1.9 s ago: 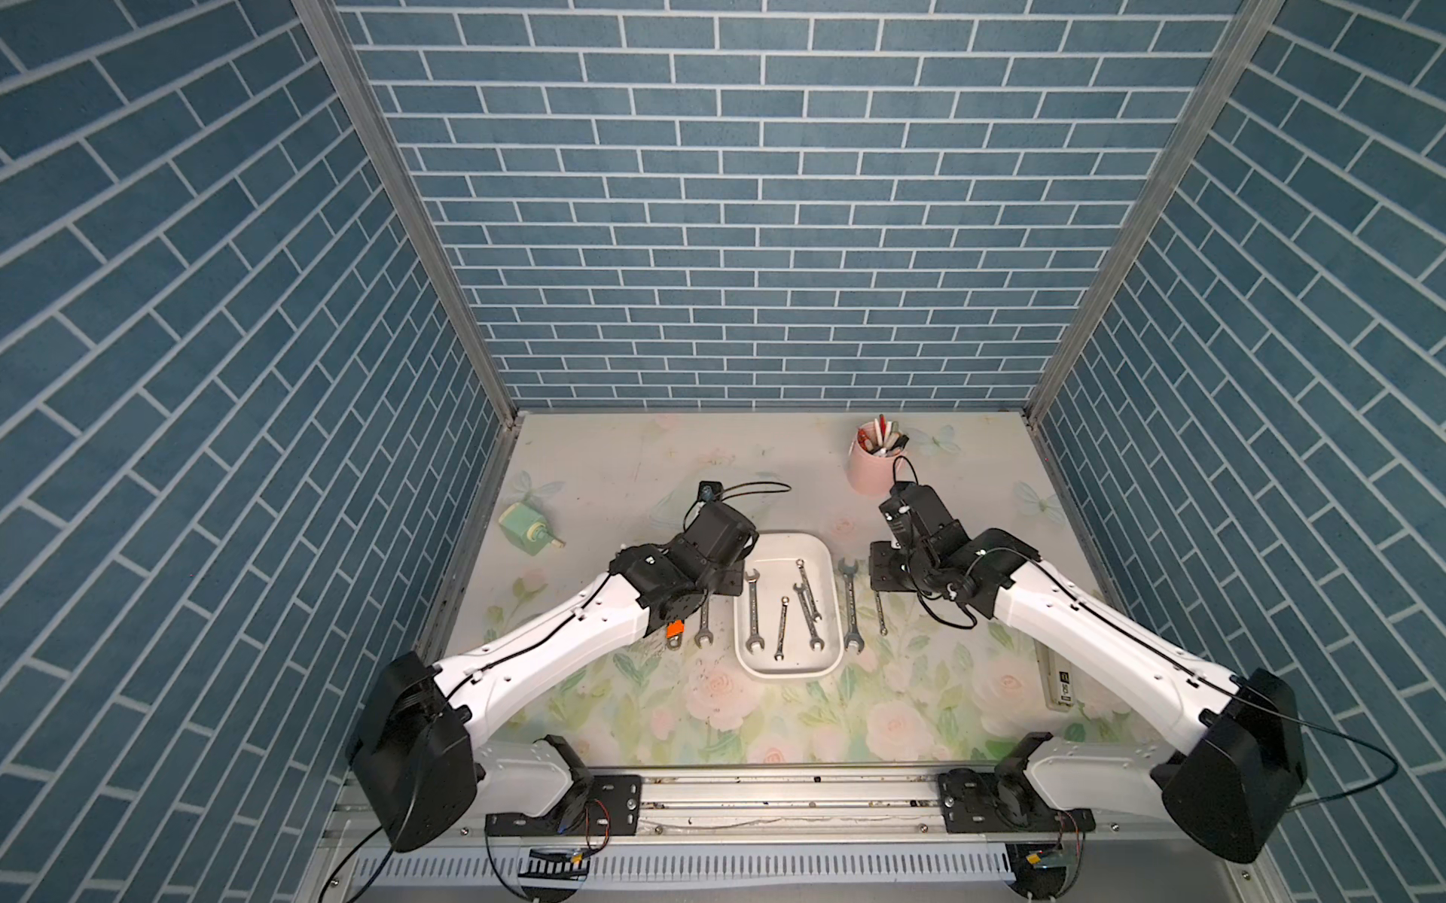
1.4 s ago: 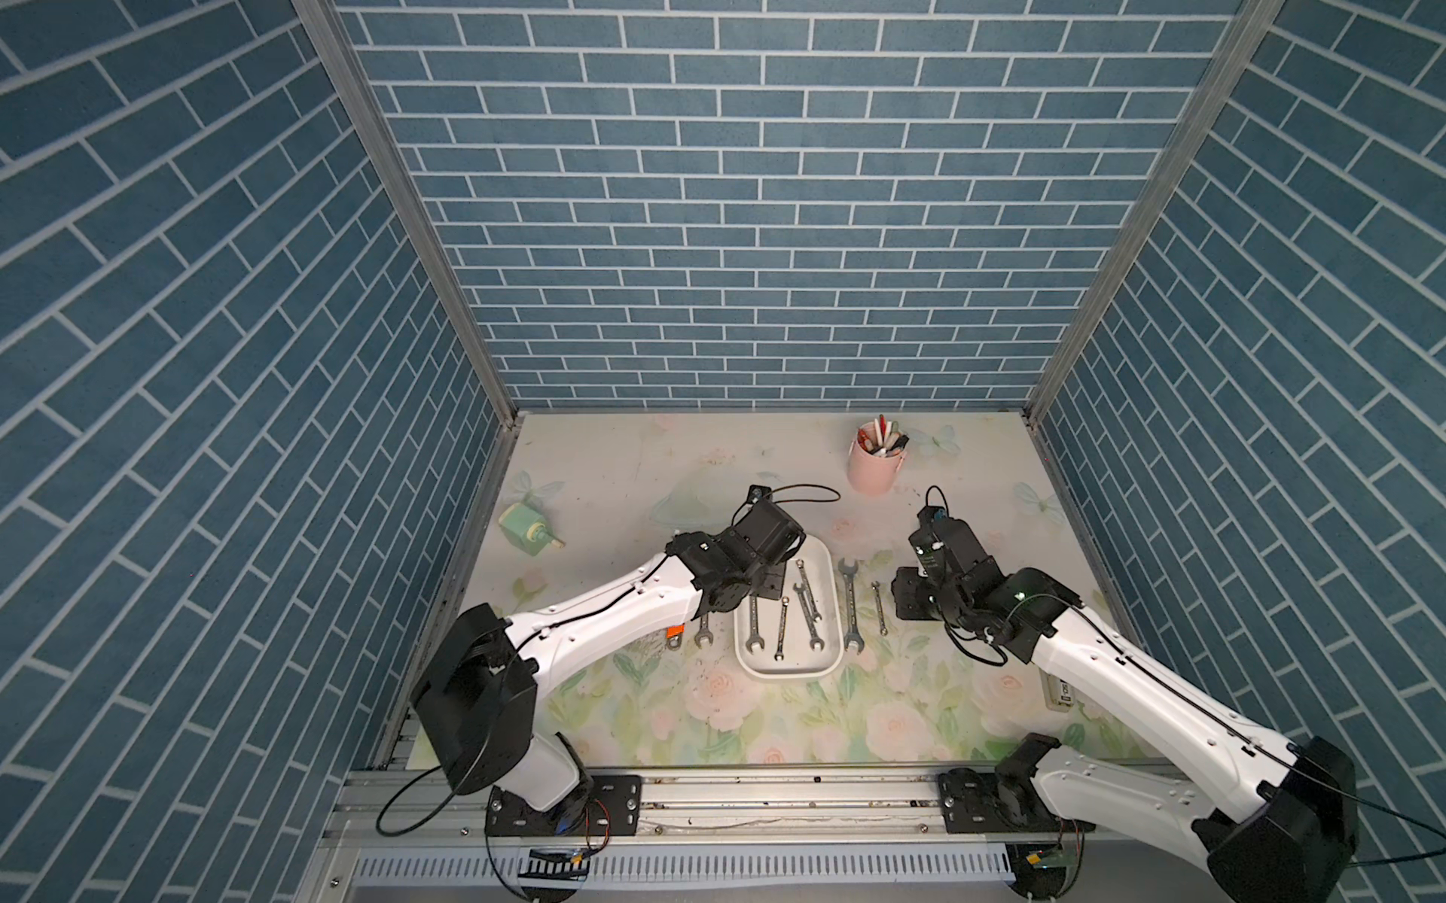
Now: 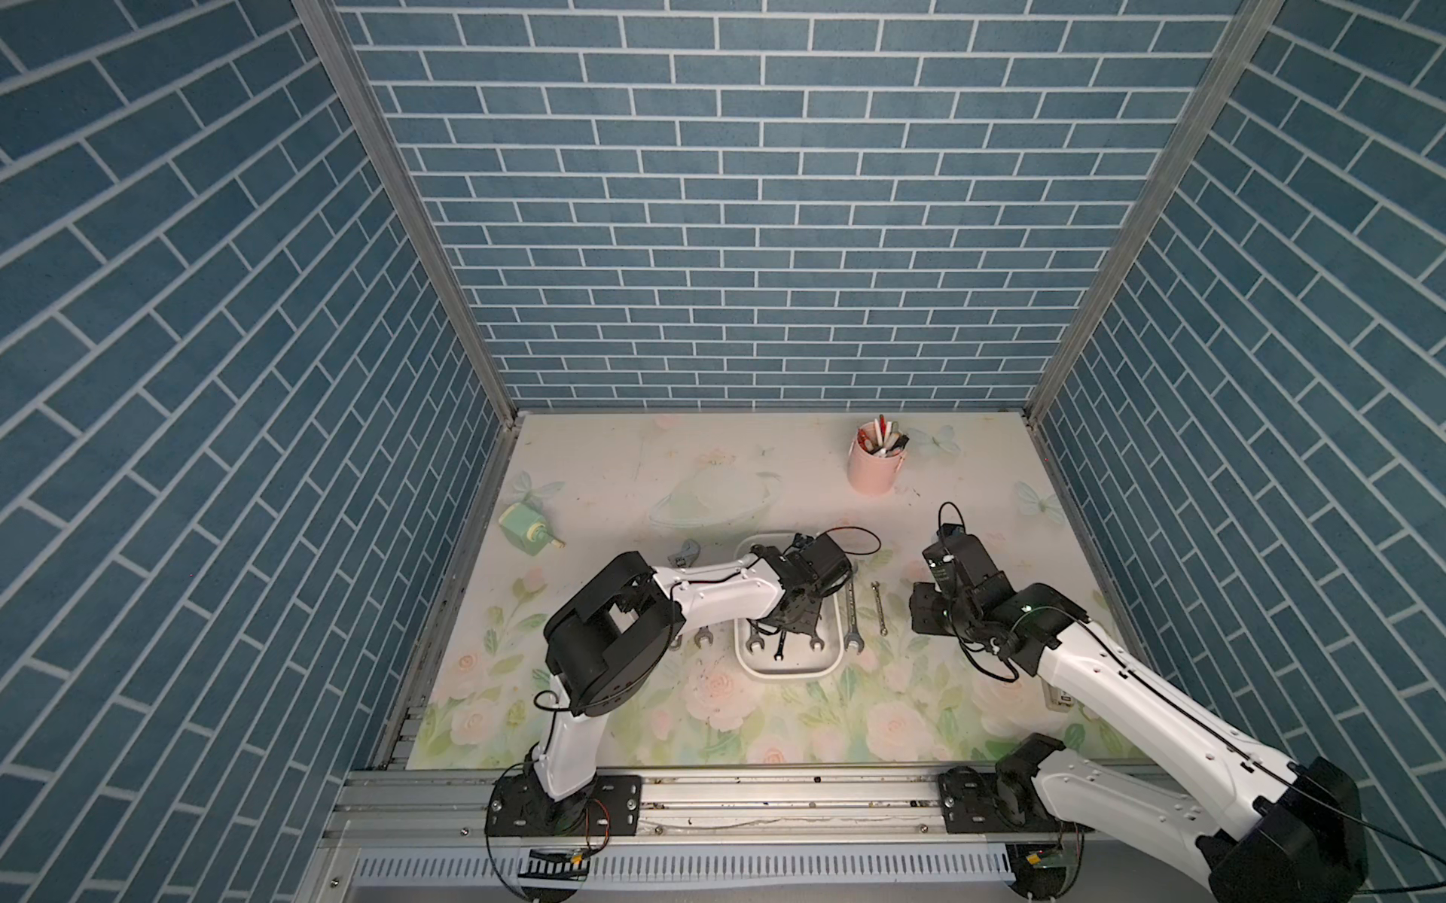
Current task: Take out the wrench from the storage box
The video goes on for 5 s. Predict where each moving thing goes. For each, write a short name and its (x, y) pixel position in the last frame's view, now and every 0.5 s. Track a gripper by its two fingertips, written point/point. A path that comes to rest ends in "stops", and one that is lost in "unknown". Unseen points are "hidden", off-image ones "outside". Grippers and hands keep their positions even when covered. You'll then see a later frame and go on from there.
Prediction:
short silver wrench: (782, 628) (782, 628) (780, 626) (780, 625) (780, 625) (780, 624) (770, 616) (763, 576) stops
robot's left gripper: (784, 613)/(792, 616) (786, 613)/(790, 614) (784, 599)/(787, 600) (775, 600)/(791, 605) (774, 614)/(787, 619) (780, 612)/(785, 614) (771, 602)/(776, 603) (767, 577)/(771, 579) (741, 549)/(745, 549) (757, 582)/(771, 588) (754, 589)/(767, 596)

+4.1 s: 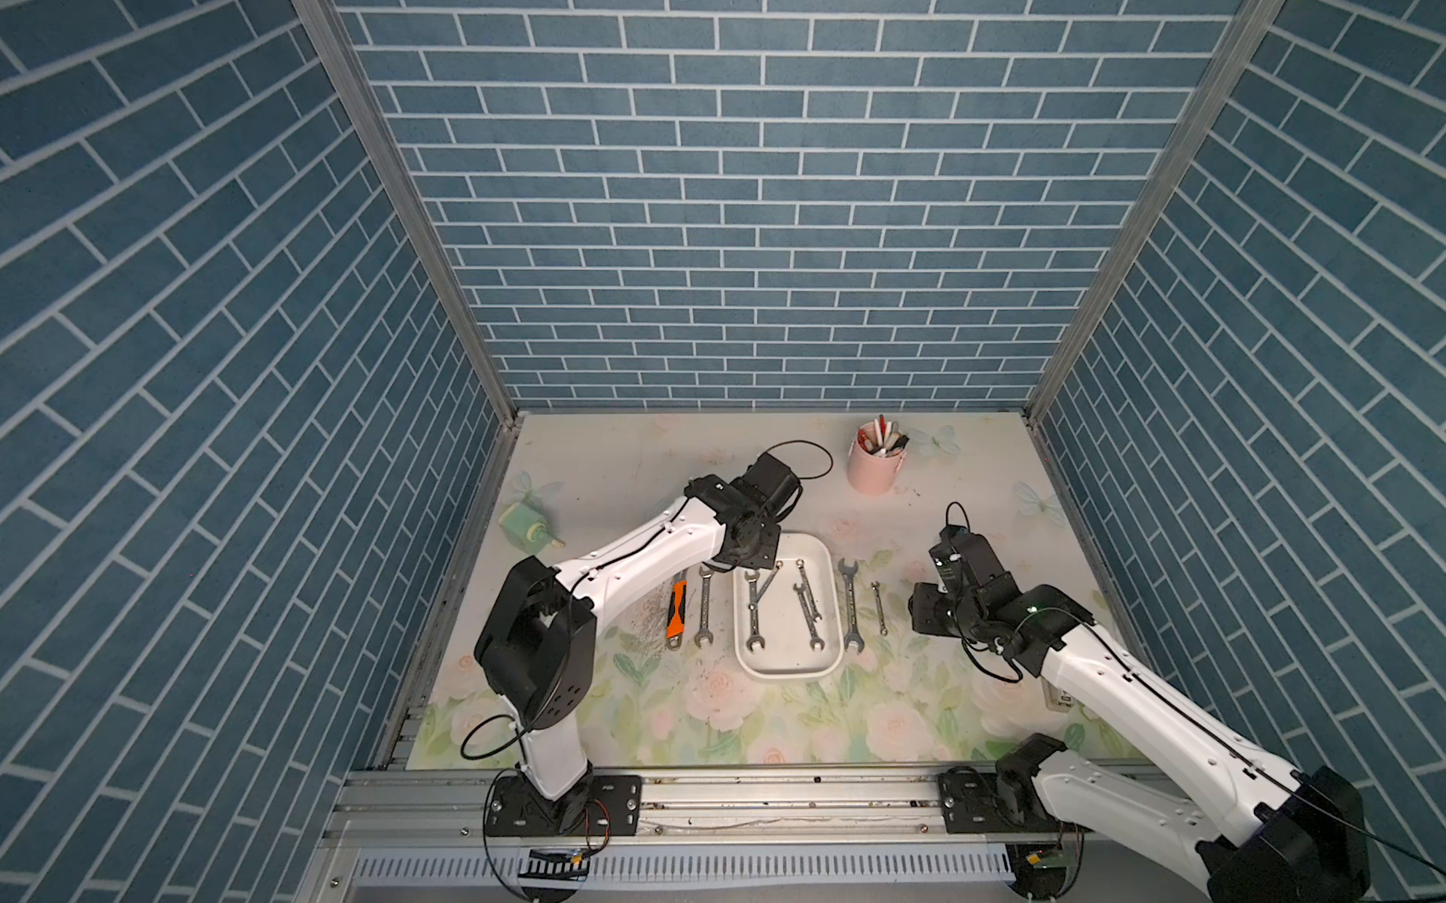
robot's left gripper: (744, 551)/(752, 553) (754, 587)/(769, 594) (755, 589)/(767, 596) (757, 589)/(761, 591) (760, 586)/(761, 587) (762, 576)/(762, 577) (718, 528)/(719, 528) (760, 561)/(778, 565) (768, 589)/(787, 590) stops

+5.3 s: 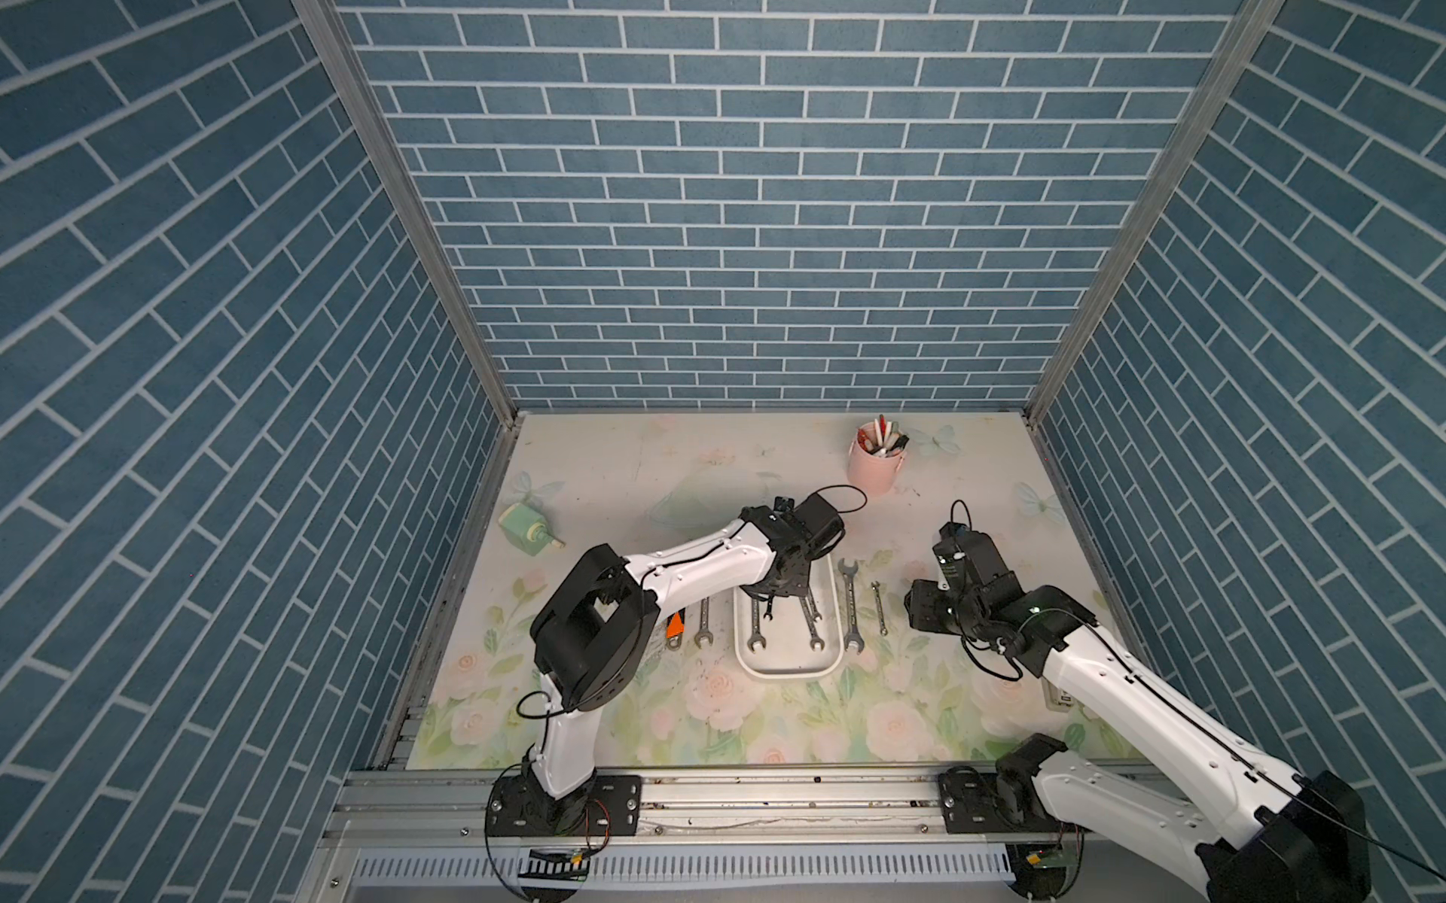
short silver wrench: (775, 589) (722, 570) (676, 578) (657, 599) stops
robot's left gripper: (771, 579)/(775, 580) (731, 538)/(734, 539) (665, 573)/(668, 573) (653, 595)/(656, 595) (645, 588)/(667, 586) (635, 533)/(678, 527) (602, 528)/(664, 519) stops
robot's right gripper: (906, 600)/(932, 604) (906, 601)/(932, 604) (906, 602)/(933, 605) (900, 600)/(927, 604) (890, 588)/(918, 592) (822, 561)/(853, 559) (762, 591)/(794, 586) (745, 606)/(781, 600) (744, 609)/(781, 603) (758, 607)/(780, 604) (763, 607)/(774, 605)

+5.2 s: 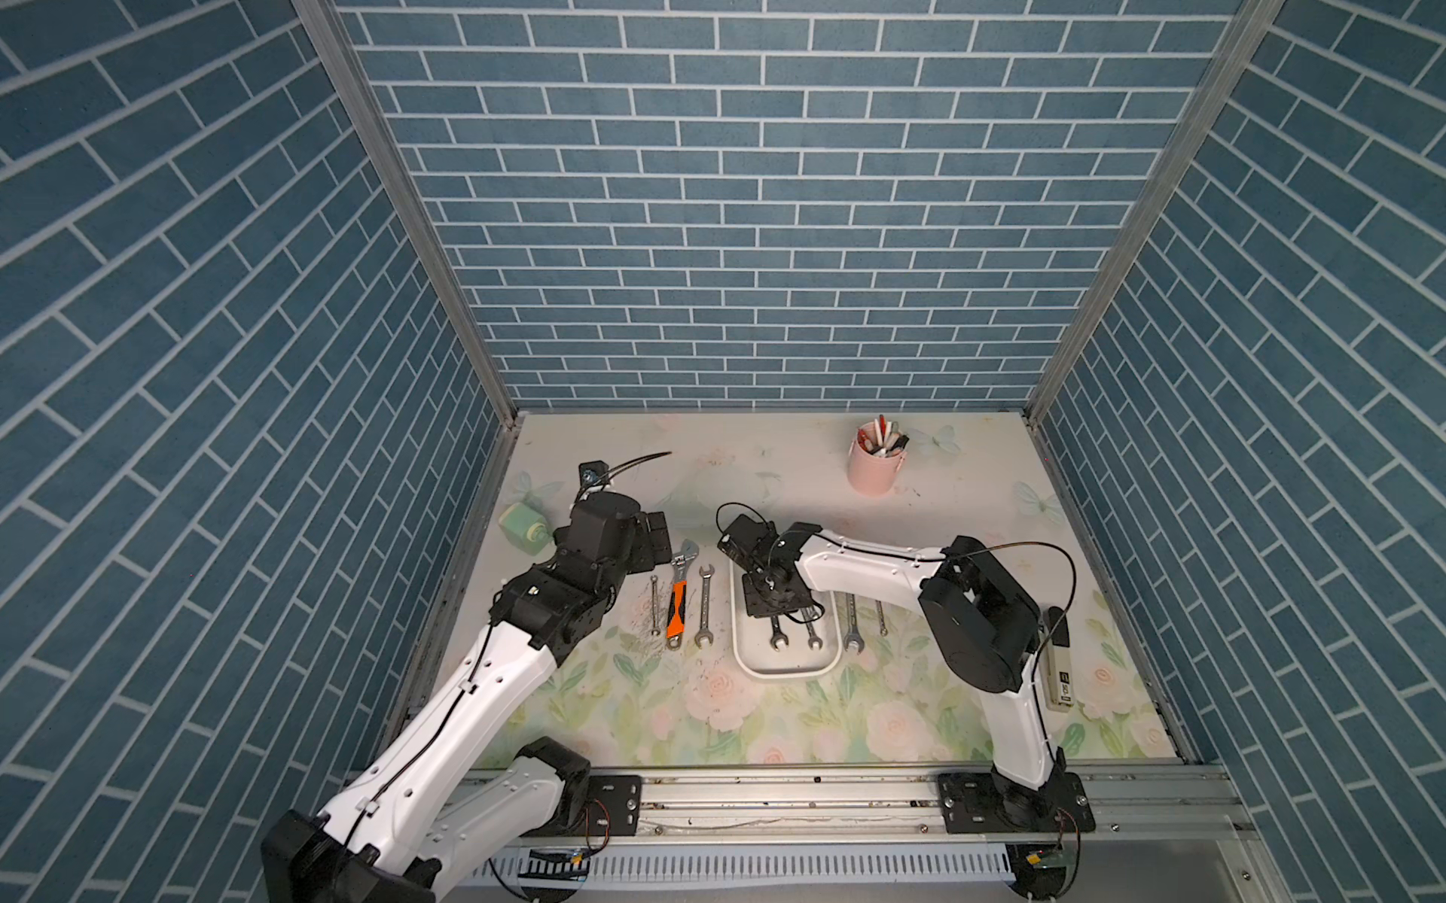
large silver open-end wrench: (770, 607) (773, 607) (799, 582) (863, 581) (907, 609) stops
robot's left gripper: (592, 529)/(656, 519) (592, 529)/(655, 519) (591, 529)/(654, 518) (590, 531)/(654, 521) (593, 526)/(656, 516) (645, 535)/(707, 530) (680, 529)/(739, 521) (736, 562)/(785, 558) (759, 590)/(797, 589) (779, 606)/(807, 607) (785, 604)/(802, 604)
robot's right gripper: (765, 606)/(773, 605) (770, 602)/(776, 601) (789, 569)/(796, 568) (863, 571)/(870, 571) (905, 603)/(911, 602) (895, 600)/(909, 599) (893, 595)/(922, 594) (902, 589)/(935, 590) (906, 604)/(940, 605) stops

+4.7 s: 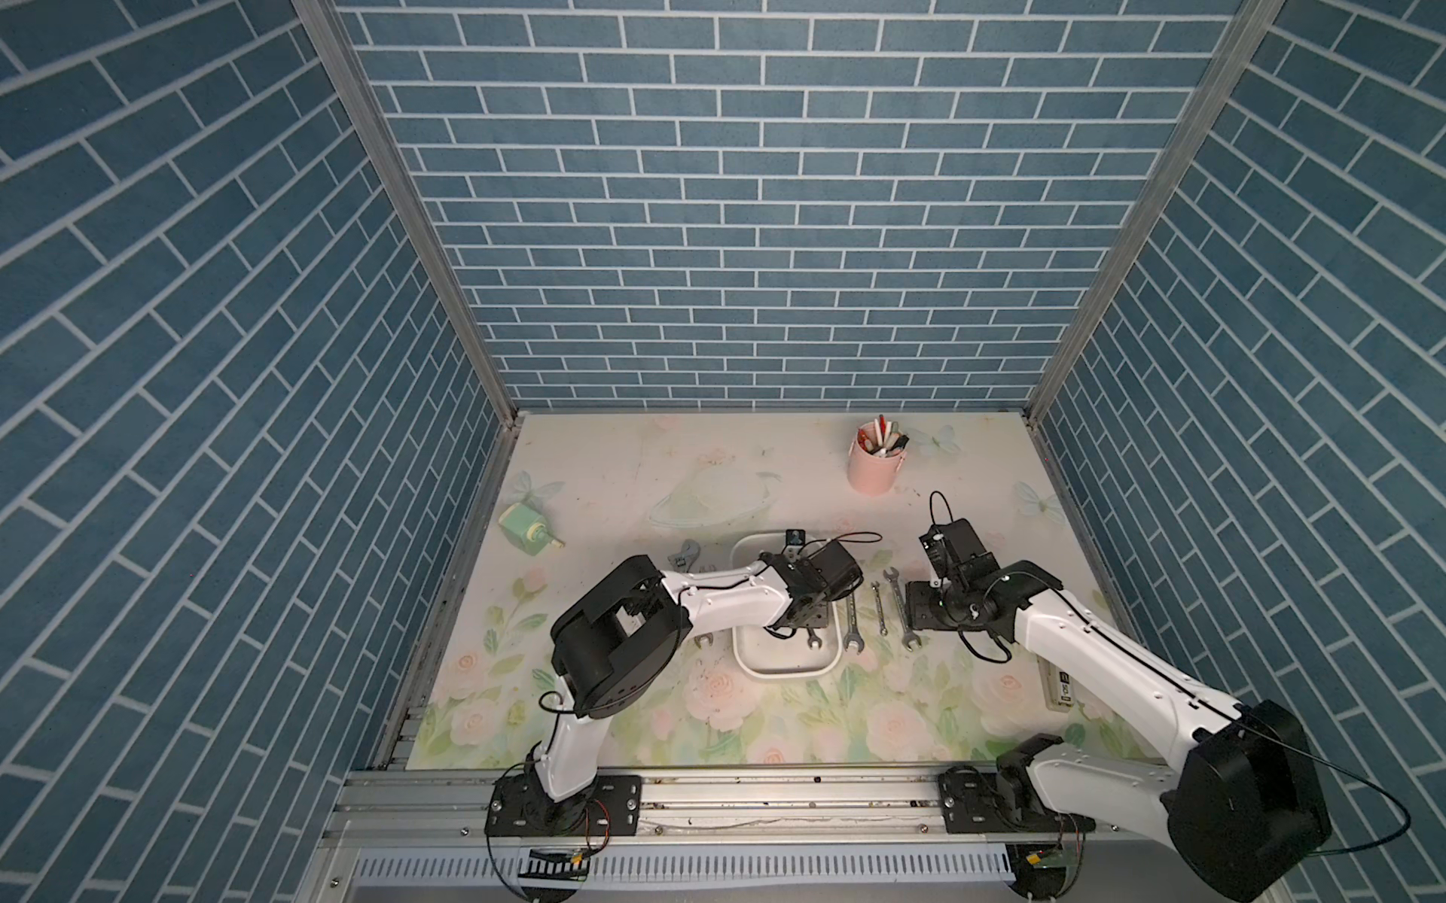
medium silver open-end wrench: (809, 616) (804, 614) (803, 614) (798, 614) (790, 611) (765, 588) (704, 578) (656, 599) (641, 606) stops
robot's left gripper: (783, 605)/(806, 606) (782, 603)/(800, 603) (783, 605)/(805, 605) (790, 602)/(796, 602) (783, 601)/(788, 601) (764, 562)/(770, 562) (693, 561)/(699, 560) (637, 578)/(643, 577) (634, 591)/(639, 590) (628, 594)/(650, 591) (616, 553)/(647, 544)
robot's right gripper: (906, 609)/(941, 610) (906, 610)/(941, 611) (906, 610)/(941, 611) (906, 610)/(941, 611) (906, 610)/(941, 611) (905, 609)/(940, 610) (903, 605)/(938, 607) (901, 604)/(936, 606) (898, 593)/(933, 596) (842, 570)/(877, 568) (774, 581)/(808, 573)

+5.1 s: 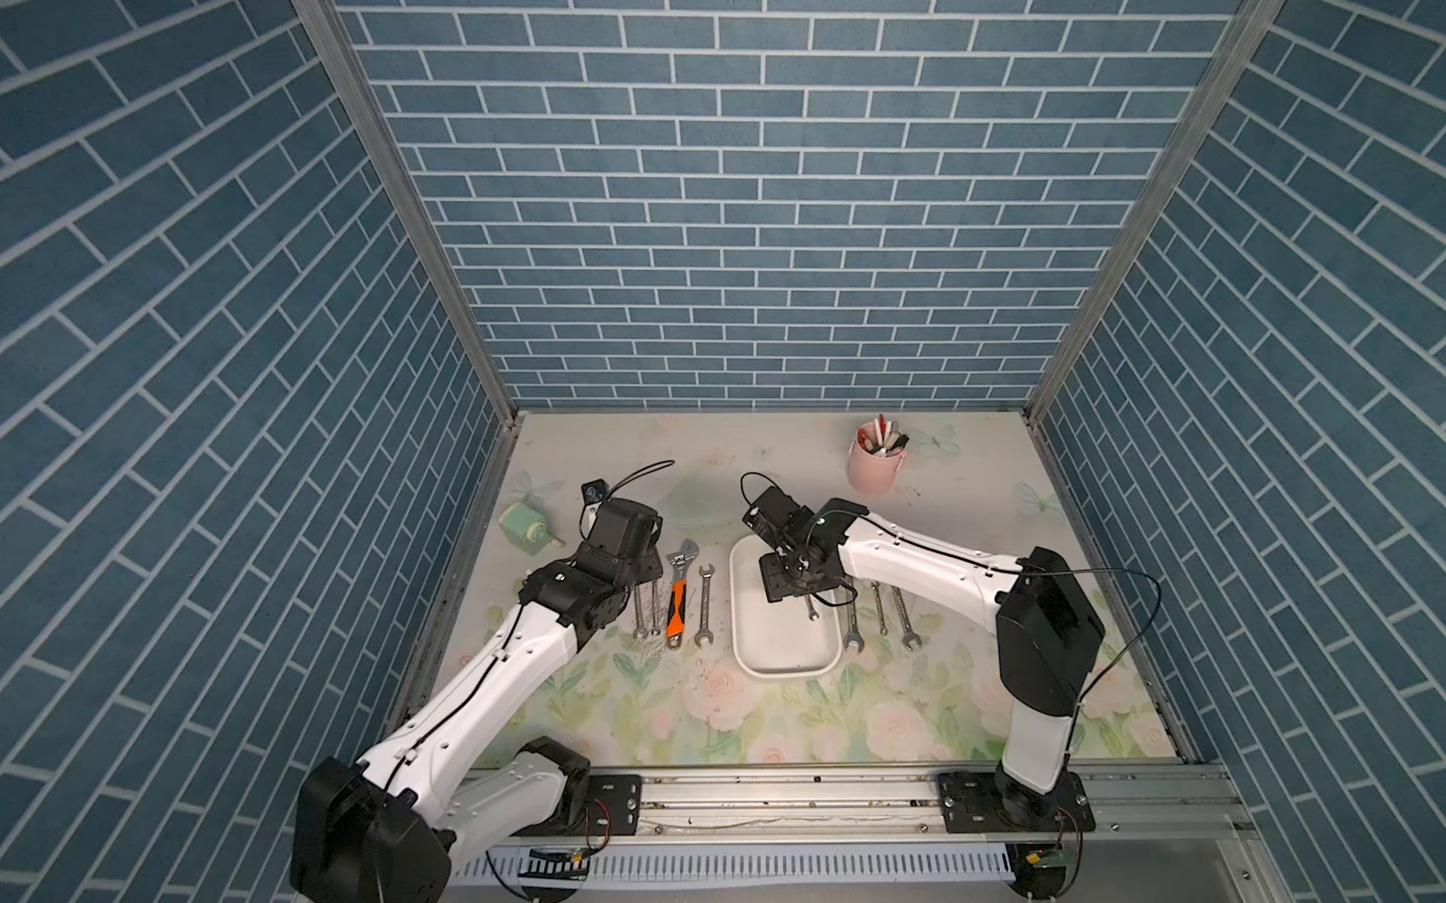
robot's right gripper: (772, 586)/(807, 579) (766, 601)/(811, 593) (756, 597)/(799, 593) (764, 598)/(801, 594) (782, 596)/(807, 593) (782, 597)/(792, 596) (783, 596)/(789, 596) stops

